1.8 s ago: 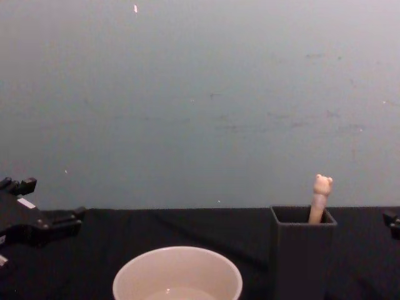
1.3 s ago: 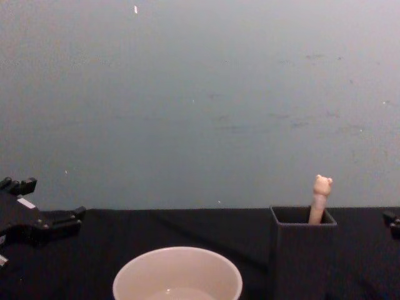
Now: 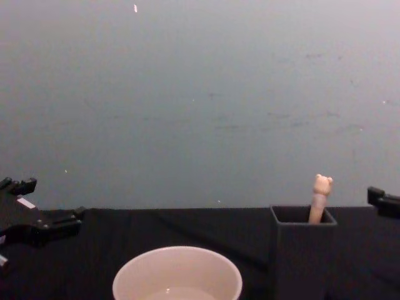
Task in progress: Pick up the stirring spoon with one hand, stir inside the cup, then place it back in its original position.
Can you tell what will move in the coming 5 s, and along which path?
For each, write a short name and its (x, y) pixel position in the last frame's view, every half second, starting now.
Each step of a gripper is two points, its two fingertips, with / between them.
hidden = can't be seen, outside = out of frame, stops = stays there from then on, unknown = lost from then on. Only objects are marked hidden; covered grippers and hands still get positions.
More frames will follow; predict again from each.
spoon with pink bear handle: (312, 235) (312, 235) (312, 235) (312, 235) (312, 235) (313, 235) (309, 227) (310, 187) (317, 130) (285, 149) (242, 188)
robot's right gripper: (373, 195)/outside (333, 194)/(371, 181) (302, 192)/(339, 180) (295, 196)/(332, 185) (298, 194)/(328, 185) (309, 191)/(321, 188) (305, 187)/(314, 184) (312, 139)/(320, 134) (327, 72)/(336, 69) (291, 61)/(300, 57) (225, 110)/(234, 104)

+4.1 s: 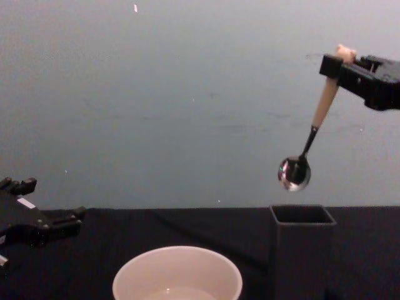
spoon with pink bear handle: (319, 119) (276, 157) (233, 195) (191, 234) (188, 244) (209, 248) (186, 266) (187, 256) (189, 248) (185, 254) (181, 260)
robot's right gripper: (327, 63)/(336, 59) (272, 71)/(281, 67) (216, 123)/(225, 117) (187, 183)/(195, 174) (179, 201)/(188, 191) (202, 202)/(211, 193) (182, 218)/(191, 207) (174, 203)/(183, 194) (193, 195)/(202, 187) (209, 210)/(218, 201) (176, 217)/(186, 207)

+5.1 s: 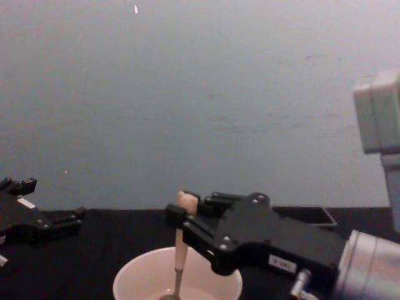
spoon with pink bear handle: (180, 261) (196, 254) (212, 247) (206, 259) (184, 257) (187, 240) (208, 238) (194, 256) (177, 260) (179, 245) (195, 222)
robot's right gripper: (173, 211)/(183, 202) (189, 194)/(199, 187) (204, 193)/(214, 185) (208, 212)/(217, 202) (168, 206)/(178, 196) (182, 191)/(191, 183) (200, 189)/(210, 182) (204, 208)/(214, 199) (159, 211)/(169, 202) (176, 195)/(186, 187) (186, 185)/(196, 177)

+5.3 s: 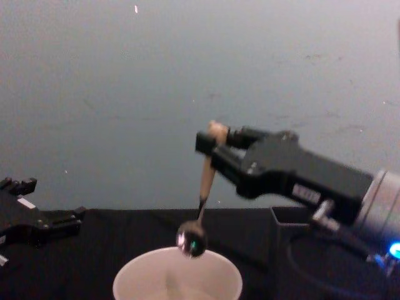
spoon with pink bear handle: (204, 190) (263, 116) (311, 127) (321, 155) (311, 191) (303, 219) (301, 233) (304, 237) (308, 237) (312, 236) (314, 235)
robot's right gripper: (205, 135)/(215, 129) (272, 61)/(281, 55) (323, 70)/(332, 64) (327, 99)/(335, 92) (311, 143)/(319, 138) (300, 174)/(308, 169) (298, 191)/(306, 186) (302, 196)/(310, 191) (297, 196)/(312, 187) (288, 201)/(320, 182) (287, 188)/(324, 168)

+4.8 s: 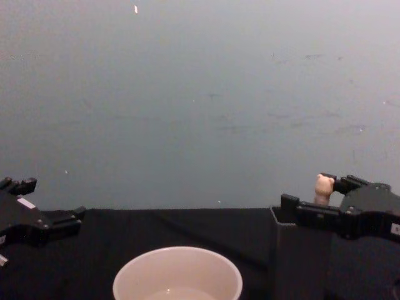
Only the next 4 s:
robot's right gripper: (286, 203)/(322, 181) (309, 122)/(352, 108) (350, 174)/(399, 161) (341, 228)/(386, 210) (340, 225)/(386, 207) stops

